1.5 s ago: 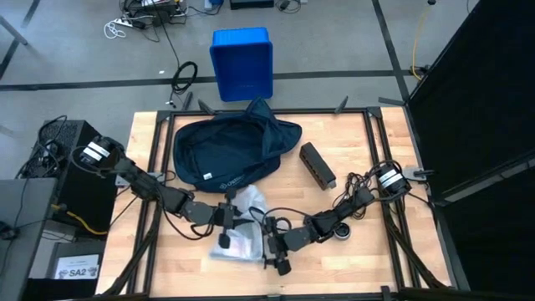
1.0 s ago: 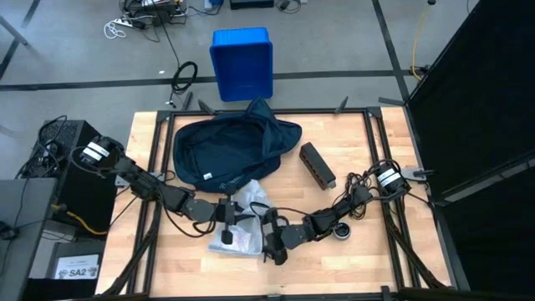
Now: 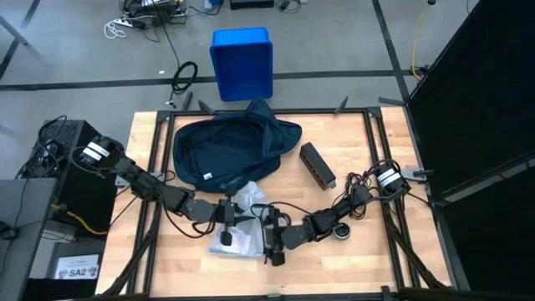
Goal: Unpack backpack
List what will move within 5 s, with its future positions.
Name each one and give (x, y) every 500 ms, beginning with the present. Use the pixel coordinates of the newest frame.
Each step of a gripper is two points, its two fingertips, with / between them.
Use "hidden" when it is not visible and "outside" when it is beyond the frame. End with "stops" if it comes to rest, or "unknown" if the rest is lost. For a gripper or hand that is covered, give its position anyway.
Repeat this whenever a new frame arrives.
translucent mesh zipper pouch: (242, 223) (244, 220) (246, 217) (247, 216) (246, 217) (244, 220) (243, 226) (247, 229) stops
pink and white card packet: (237, 241) (239, 238) (241, 235) (242, 234) (241, 236) (239, 239) (237, 246) (242, 249) (245, 253) stops
robot's right gripper: (254, 246)/(253, 227) (256, 240)/(257, 222) (264, 231)/(266, 216) (268, 224)/(271, 212) (260, 240)/(261, 226) (263, 233)/(264, 218) (258, 220)/(261, 207) (252, 215)/(257, 200) (252, 211)/(255, 200) (253, 212)/(253, 210) (244, 228)/(244, 216)

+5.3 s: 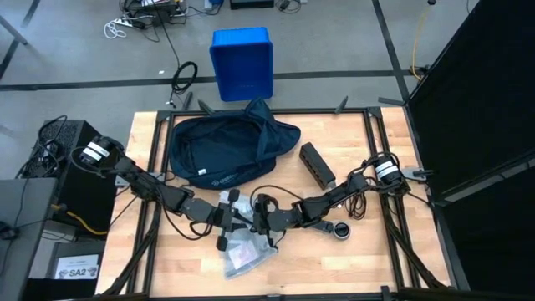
translucent mesh zipper pouch: (247, 233) (247, 236) (247, 239) (247, 236) (242, 228) (244, 232) (247, 230) (250, 229) (253, 228) (256, 227) (258, 226)
pink and white card packet: (242, 254) (241, 256) (240, 258) (239, 255) (238, 245) (237, 249) (238, 247) (240, 246) (244, 245) (249, 245) (254, 244)
robot's left gripper: (255, 225)/(255, 225) (254, 227)/(254, 227) (254, 229)/(253, 230) (242, 212)/(241, 219) (232, 203)/(232, 209) (229, 194)/(230, 199) (237, 196)/(237, 201) (246, 200)/(247, 205) stops
robot's right gripper: (243, 231)/(243, 215) (245, 232)/(247, 218) (251, 240)/(252, 225) (253, 232)/(255, 218) (252, 224)/(255, 210) (252, 230)/(254, 216) (248, 227)/(250, 214) (256, 213)/(260, 202) (255, 212)/(260, 196) (256, 202)/(260, 187) (254, 204)/(260, 189)

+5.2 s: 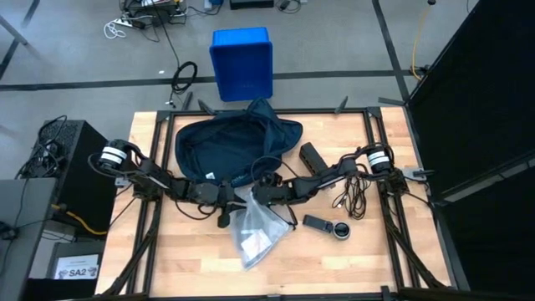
robot's right gripper: (255, 203)/(261, 190) (259, 206)/(261, 199) (265, 211)/(266, 203) (291, 209)/(292, 201) (310, 202)/(312, 195) (309, 203)/(314, 192) (293, 214)/(295, 202) (284, 227)/(284, 219) (276, 231)/(276, 220) (278, 226)/(278, 225) (286, 217)/(286, 217)

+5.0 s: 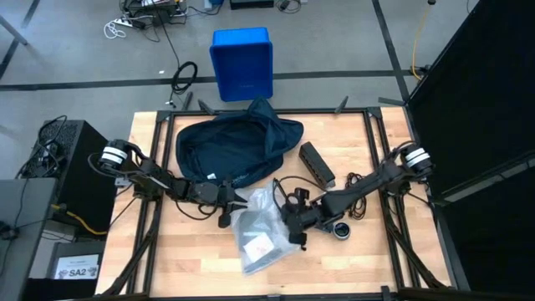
black pen: (256, 234) (256, 234) (254, 234) (252, 233) (256, 232) hidden hidden (314, 200) stops
robot's right gripper: (286, 217)/(286, 217) (280, 224)/(281, 222) (275, 224)/(276, 213) (277, 223)/(277, 222) (279, 216)/(279, 216) (293, 202)/(293, 202) (309, 200)/(309, 200) (325, 206)/(325, 206) (323, 211)/(326, 203) (293, 227)/(291, 216) (282, 236)/(277, 223)

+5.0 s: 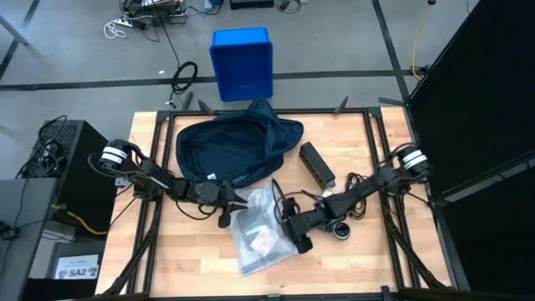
translucent mesh zipper pouch: (263, 229) (259, 232) (254, 233) (249, 235) stops
pink and white card packet: (264, 242) (258, 245) (252, 247) (246, 249) (249, 247) (259, 242) (269, 236) (286, 225) (308, 209) stops
robot's right gripper: (282, 236)/(277, 223) (275, 242)/(269, 227) (270, 252)/(263, 231) (261, 259)/(252, 237) (252, 255)/(245, 234) (251, 256)/(246, 241) (264, 247)/(260, 231) (297, 236)/(295, 219) (314, 218)/(317, 202) (313, 218)/(318, 199) (292, 228)/(293, 210)

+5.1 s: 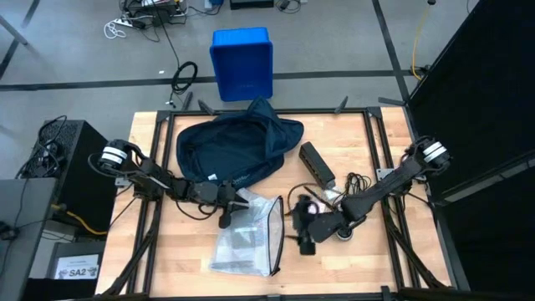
robot's left gripper: (249, 204)/(249, 207) (248, 208)/(247, 212) (229, 209)/(228, 213) (231, 225)/(231, 228) (237, 226)/(237, 229) stops
robot's right gripper: (284, 234)/(284, 216) (273, 231)/(273, 220) (272, 231)/(271, 223) (271, 231)/(270, 225) (263, 231)/(262, 222) (258, 237)/(257, 227) (258, 238)/(256, 228) (259, 235)/(259, 222) (258, 235)/(258, 222) (259, 238)/(258, 223) (257, 240)/(255, 226)

